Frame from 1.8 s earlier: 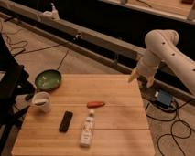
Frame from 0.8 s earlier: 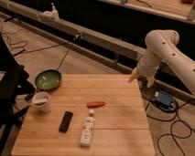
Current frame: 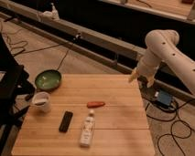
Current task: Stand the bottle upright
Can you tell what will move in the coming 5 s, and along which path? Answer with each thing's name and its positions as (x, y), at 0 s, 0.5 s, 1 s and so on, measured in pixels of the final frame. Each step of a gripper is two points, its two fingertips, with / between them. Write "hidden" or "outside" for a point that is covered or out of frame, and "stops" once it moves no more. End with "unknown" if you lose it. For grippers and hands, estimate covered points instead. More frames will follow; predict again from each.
robot's right gripper: (149, 89)/(130, 84) (149, 88)/(130, 83) (131, 89)/(113, 86) (120, 95)/(103, 94) (120, 95)/(102, 93) (112, 100)/(95, 97) (103, 109)/(86, 107) (101, 112)/(83, 111) (100, 114)/(83, 112) (100, 117)/(84, 115) (100, 118)/(84, 116)

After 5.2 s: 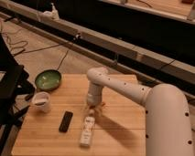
clear plastic bottle with white label: (87, 130) (88, 130) (89, 131) (92, 131) (93, 127) (98, 117) (104, 105) (110, 97) (112, 95) (110, 93) (107, 89)
robot's right gripper: (100, 118)/(84, 116) (100, 118)/(84, 116) (96, 118)/(89, 118) (93, 118)/(91, 118) (94, 113)/(93, 113) (100, 103)/(99, 103) (108, 93)/(107, 93) (114, 87)/(113, 86) (115, 86)/(114, 85) (116, 85)/(114, 85) (114, 80)/(113, 80)

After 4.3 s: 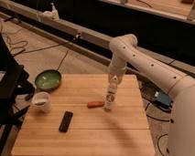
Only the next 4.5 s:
clear plastic bottle with white label: (111, 94) (108, 90) (105, 86) (103, 83) (104, 81) (104, 79) stops
robot's right gripper: (115, 85)/(114, 85) (116, 83)/(115, 83) (109, 75)/(108, 75) (106, 74)/(105, 73) (108, 72)/(106, 72) (107, 70)/(106, 69) (106, 69)/(105, 69) (107, 68)/(106, 68) (111, 71)/(101, 69) (113, 71)/(98, 69)

